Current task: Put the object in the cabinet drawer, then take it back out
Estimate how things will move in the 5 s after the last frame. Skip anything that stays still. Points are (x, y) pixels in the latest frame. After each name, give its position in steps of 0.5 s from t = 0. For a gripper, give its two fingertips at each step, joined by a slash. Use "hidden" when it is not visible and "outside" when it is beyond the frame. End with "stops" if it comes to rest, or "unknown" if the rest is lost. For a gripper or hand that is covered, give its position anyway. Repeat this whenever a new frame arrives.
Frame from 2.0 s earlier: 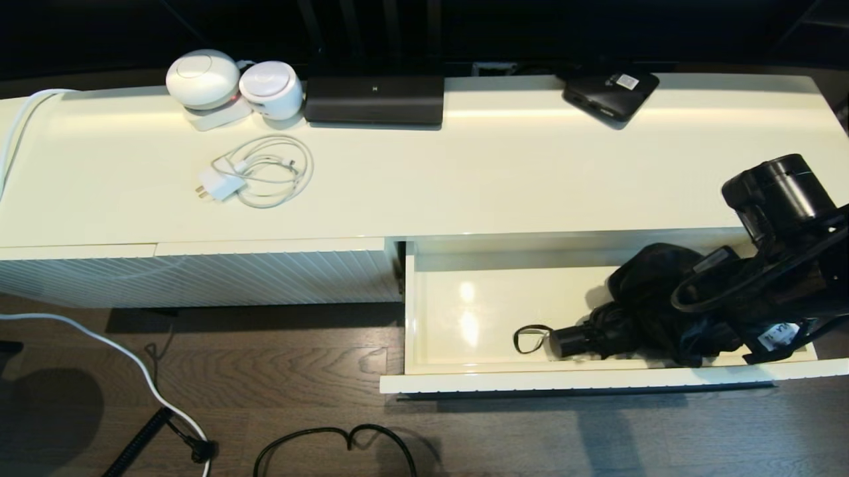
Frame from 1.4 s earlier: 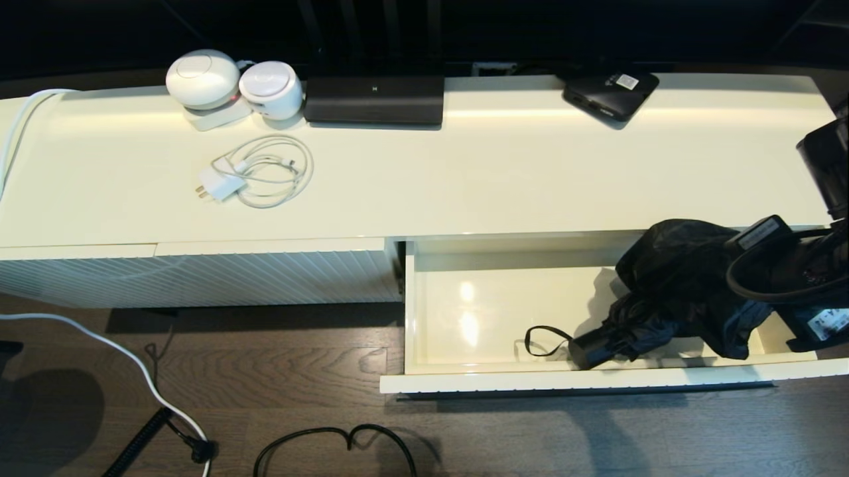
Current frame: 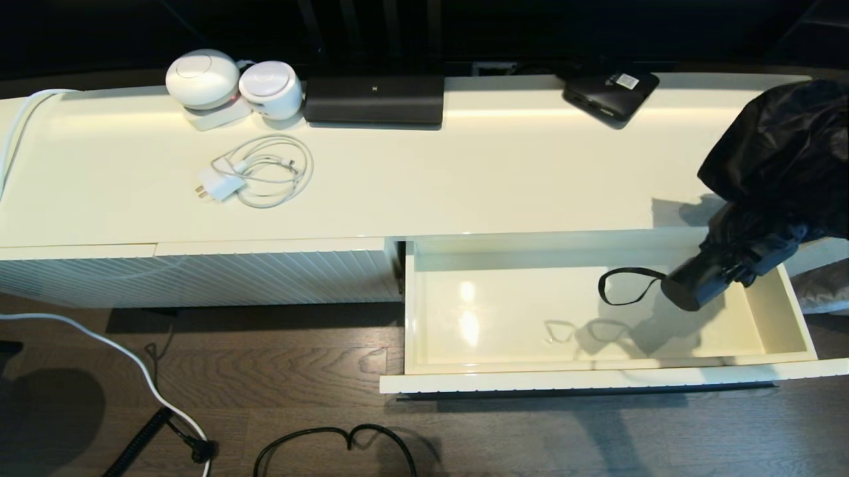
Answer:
black folding umbrella: (772, 183) (755, 155) (739, 128) (721, 125) (707, 140) stops
robot's right gripper: outside (792, 140)/(794, 142) (774, 108)/(775, 110) (766, 100)/(767, 102) (747, 95)/(760, 117) (772, 72)/(819, 127) (760, 188)/outside (826, 275)/outside (845, 388)/(845, 384) (745, 404)/(745, 402) (634, 384)/(634, 381)

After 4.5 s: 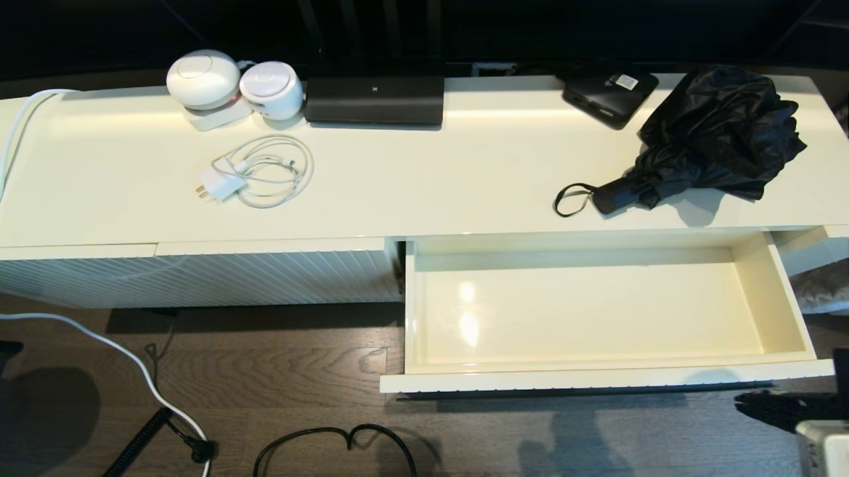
cream cabinet drawer: (600, 315) (600, 315) (600, 315) (600, 315) (600, 315) (599, 305) (597, 286) (595, 272) (594, 264) (592, 254) (590, 242)
robot's right gripper: (737, 403)/(737, 400) (629, 382)/(629, 380) (626, 398)/(625, 396) (635, 422)/(635, 420) (638, 400)/(638, 398) (624, 374)/(625, 372) (612, 349)/(613, 347) (604, 328)/(604, 326) (595, 312)/(595, 310) (593, 291)/(593, 289) (593, 271)/(593, 269)

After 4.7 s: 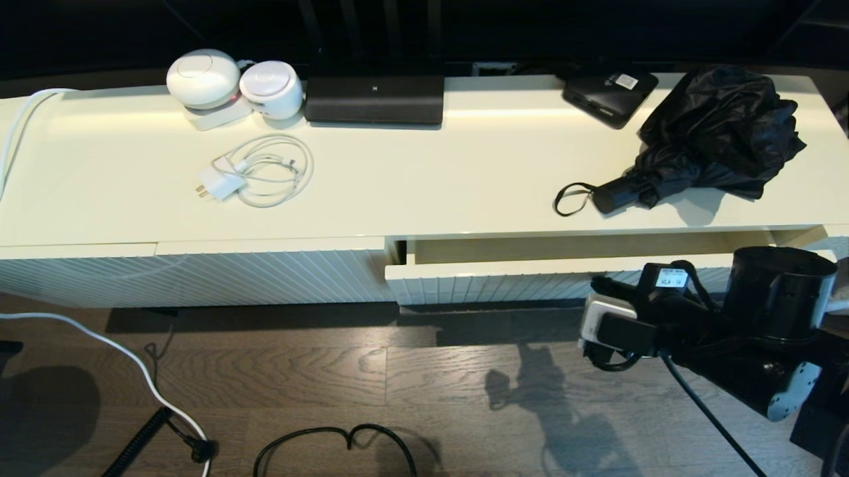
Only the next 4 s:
cream cabinet drawer: (592, 250) (589, 238) stops
robot's right gripper: (593, 284)/(594, 283) (592, 265)/(592, 263) (586, 259)/(586, 258) (589, 262)/(589, 260) (654, 263)/(655, 261) outside outside outside outside

